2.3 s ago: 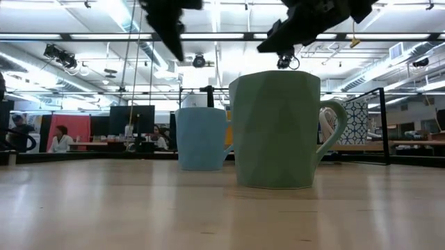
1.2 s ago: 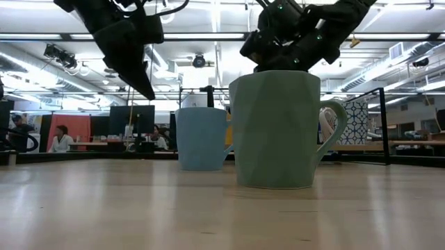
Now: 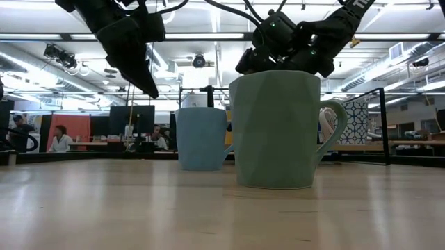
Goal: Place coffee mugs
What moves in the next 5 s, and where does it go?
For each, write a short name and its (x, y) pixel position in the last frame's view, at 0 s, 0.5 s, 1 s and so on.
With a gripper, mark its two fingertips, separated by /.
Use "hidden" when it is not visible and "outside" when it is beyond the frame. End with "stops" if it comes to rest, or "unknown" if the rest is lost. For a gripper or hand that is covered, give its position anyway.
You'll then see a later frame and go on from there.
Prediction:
light blue mug: (203, 139) (208, 135) (213, 131) (224, 124) (236, 117) (237, 119) (233, 124) stops
robot's left gripper: (156, 97)/(155, 94) (156, 97)/(155, 94) (156, 97)/(155, 94) (156, 97)/(155, 94) (158, 95)/(157, 92) (160, 94)/(159, 91) (163, 92)/(162, 89) stops
robot's right gripper: (230, 128)/(228, 129) (230, 129)/(229, 129) (238, 119)/(237, 120) (259, 98)/(259, 99) (266, 98)/(268, 98) (249, 110)/(251, 110) (244, 114)/(247, 114) (244, 113)/(247, 113) (241, 113)/(249, 113) (237, 87)/(245, 92) (297, 17)/(286, 42)

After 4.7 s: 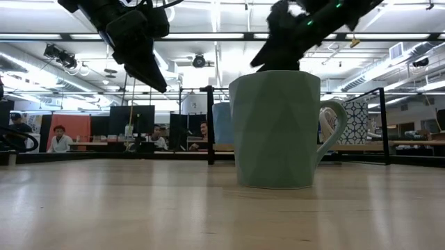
green faceted mug: (280, 129) (280, 129) (280, 129) (280, 129) (279, 129) (274, 126) (270, 123) (265, 120) (279, 93) (287, 104) (278, 116)
robot's right gripper: (248, 68)/(253, 77) (321, 8)/(302, 38) (350, 70)/(327, 94) (330, 94)/(311, 112) (323, 112)/(308, 124) (317, 116)/(310, 121) (305, 118)/(302, 120) (297, 109)/(296, 111) (299, 81)/(300, 83) (304, 90)/(306, 92) (292, 112)/(294, 113)

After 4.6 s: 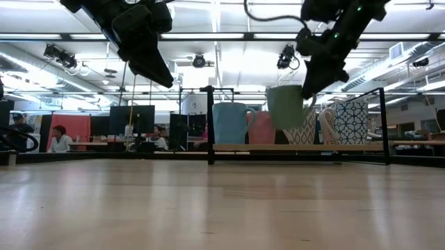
green faceted mug: (288, 107) (276, 118) (269, 124) stops
robot's left gripper: (170, 86)/(170, 82) (170, 86)/(170, 82) (170, 86)/(170, 82) (170, 86)/(170, 82) (170, 86)/(170, 82) (170, 86)/(170, 82) (173, 82)/(172, 76) (130, 42)/(112, 18) outside outside outside
robot's right gripper: (302, 95)/(305, 97) (288, 113)/(290, 114) (282, 115)/(284, 116) (282, 115)/(285, 116) (280, 114)/(287, 117) (280, 114)/(287, 117) (281, 75)/(287, 84) (287, 42)/(288, 56) (285, 51)/(285, 65) (282, 55)/(282, 68) (282, 54)/(282, 67)

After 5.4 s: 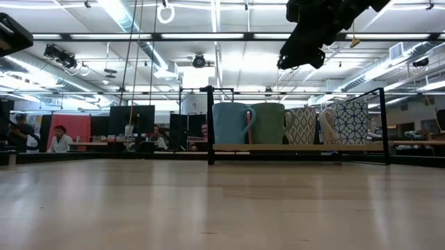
yellow dotted mug: hidden hidden hidden (135, 116) (147, 120) (166, 126) (165, 134) (170, 135) (170, 135) (179, 135) (181, 135)
robot's left gripper: outside outside outside (82, 100)/(81, 98) (150, 117)/(152, 116) (154, 119)/(157, 118) (153, 120)/(157, 117) (156, 118)/(164, 113) (155, 116)/(167, 108) (155, 109)/(166, 98) (153, 99)/(161, 87)
robot's right gripper: (282, 54)/(282, 67) (282, 54)/(281, 67) (282, 54)/(281, 67) (281, 53)/(281, 66) (281, 53)/(281, 66) (281, 53)/(280, 66) (281, 53)/(280, 66) (281, 53)/(280, 66) (262, 29)/(262, 44) (250, 44)/(251, 58) (220, 45)/(217, 59)

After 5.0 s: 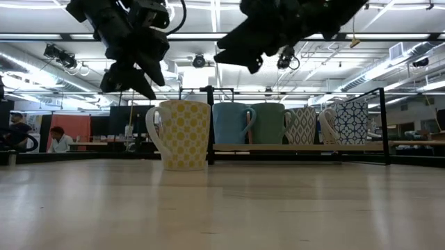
yellow dotted mug: (181, 135) (182, 135) (182, 135) (192, 135) (195, 134) (209, 129) (241, 112) (282, 90) (319, 86) (319, 112) (312, 121)
robot's left gripper: (153, 99)/(161, 87) (144, 100)/(150, 89) (139, 104)/(145, 94) (139, 104)/(145, 94) (139, 104)/(145, 94) (140, 104)/(146, 95) (144, 104)/(150, 95) (145, 103)/(150, 94) (145, 103)/(150, 94) (150, 101)/(155, 91) (150, 101)/(155, 91)
robot's right gripper: (220, 45)/(217, 59) (188, 70)/(184, 79) (189, 108)/(187, 111) (193, 116)/(192, 117) (194, 118)/(194, 118) (211, 111)/(210, 112) (244, 95)/(243, 96) (286, 62)/(284, 63) (332, 68)/(330, 69) (324, 100)/(323, 100) (315, 111)/(314, 111)

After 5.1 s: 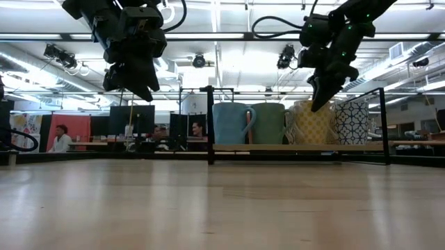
robot's left gripper: (149, 101)/(155, 91) (149, 101)/(155, 91) (150, 101)/(155, 91) (149, 101)/(155, 91) (150, 101)/(155, 91) (174, 47)/(174, 33) (120, 9)/outside outside outside outside (112, 11)/outside
robot's right gripper: (312, 111)/(311, 111) (311, 111)/(310, 111) (311, 111)/(309, 111) (312, 111)/(309, 111) (306, 90)/(303, 91) (301, 43)/(300, 50) outside/(330, 6) (360, 12)/(355, 25) (365, 26)/(358, 40) (365, 16)/(356, 30) (352, 40)/(344, 53)

